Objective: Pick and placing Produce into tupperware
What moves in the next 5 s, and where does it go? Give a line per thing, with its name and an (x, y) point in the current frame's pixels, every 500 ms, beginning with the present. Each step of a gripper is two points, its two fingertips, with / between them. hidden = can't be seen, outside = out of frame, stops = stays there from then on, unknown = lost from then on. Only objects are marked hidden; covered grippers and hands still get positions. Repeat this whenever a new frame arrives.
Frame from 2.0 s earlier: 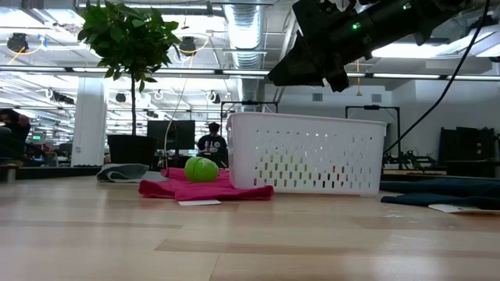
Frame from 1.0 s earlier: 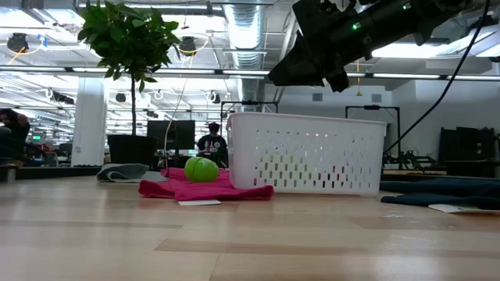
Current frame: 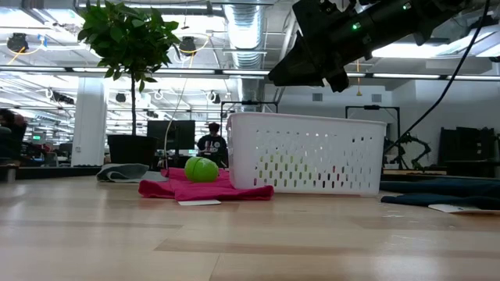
striped toy watermelon: hidden hidden hidden hidden hidden hidden hidden (50, 74) (168, 68) (219, 48) (243, 65)
robot's left gripper: outside outside outside outside outside outside outside (110, 64)/outside (200, 42)/(170, 77) (241, 34)/(230, 47) (260, 70)/(255, 55)

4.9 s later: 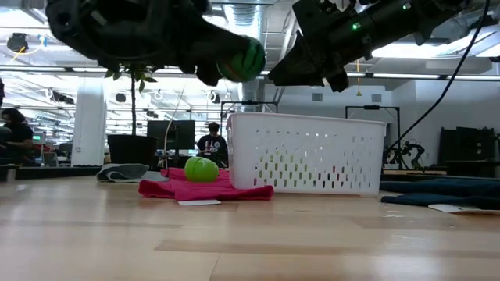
striped toy watermelon: (241, 59) (249, 85) (254, 108) (275, 145) (283, 161) (267, 162) (273, 162) stops
white perforated plastic basket: (306, 154) (306, 154) (306, 154) (304, 154) (295, 154) (288, 155) stops
pink cloth: (205, 185) (205, 185) (205, 185) (203, 185) (192, 184) (187, 184) stops
robot's left gripper: (257, 61)/(250, 44) (265, 90)/(260, 79) (269, 102)/(260, 92) (279, 119)/(261, 104) (249, 120)/(225, 112) (227, 110)/(226, 110) (226, 61)/(226, 61) (191, 73)/(191, 73) (192, 87)/(192, 87) outside (152, 7)/(151, 7)
robot's right gripper: (268, 77)/(274, 83) (269, 77)/(274, 83) (269, 78)/(274, 84) (269, 77)/(274, 83) (269, 78)/(275, 84) (268, 77)/(274, 83) (268, 77)/(274, 83) (268, 77)/(274, 83) (269, 77)/(274, 83) (268, 75)/(274, 82) (288, 33)/(293, 39)

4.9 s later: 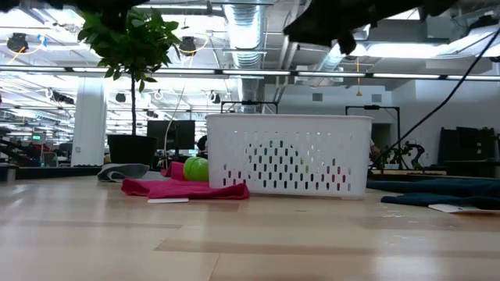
robot's left gripper: outside (157, 19)/(157, 19) (162, 30)/(162, 30) (170, 32)/(169, 32) (170, 29)/(170, 29) (170, 29)/(170, 29) (170, 29)/(170, 28) (170, 29)/(170, 28) (169, 26)/(169, 25) (168, 31)/(168, 31) (166, 33)/(166, 32)
robot's right gripper: (282, 33)/(287, 40) (300, 62)/(306, 64) (294, 109)/(304, 115) (302, 140)/(313, 145) (298, 154)/(309, 158) (301, 154)/(311, 158) (301, 155)/(310, 160) (299, 151)/(309, 159) (302, 152)/(313, 160) (297, 155)/(306, 158) (308, 148)/(317, 146)

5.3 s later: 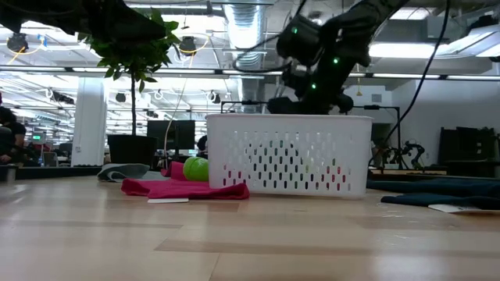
striped toy watermelon: (273, 162) (278, 159) (290, 163) (303, 163) stops
white perforated plastic basket: (288, 155) (291, 148) (320, 156) stops
pink cloth: (187, 184) (189, 184) (202, 185) stops
robot's right gripper: (291, 138)/(299, 136) (295, 137)/(304, 137) (297, 121)/(306, 124) (306, 138)/(315, 141) (294, 140)/(301, 145) (308, 154)/(315, 159) (310, 152)/(317, 158) (304, 145)/(311, 151) (303, 149)/(311, 153) (305, 159)/(312, 163) (292, 162)/(299, 165)

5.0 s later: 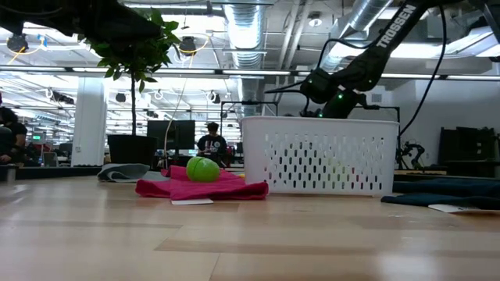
robot's right gripper: (292, 162)/(299, 165) (298, 166)/(298, 166) (299, 168)/(300, 168) (298, 164)/(298, 164) (299, 146)/(300, 147) (291, 147)/(305, 156) (294, 156)/(307, 163) (290, 159)/(297, 163) (296, 163)/(296, 163) (281, 146)/(282, 147) (286, 83)/(286, 83)

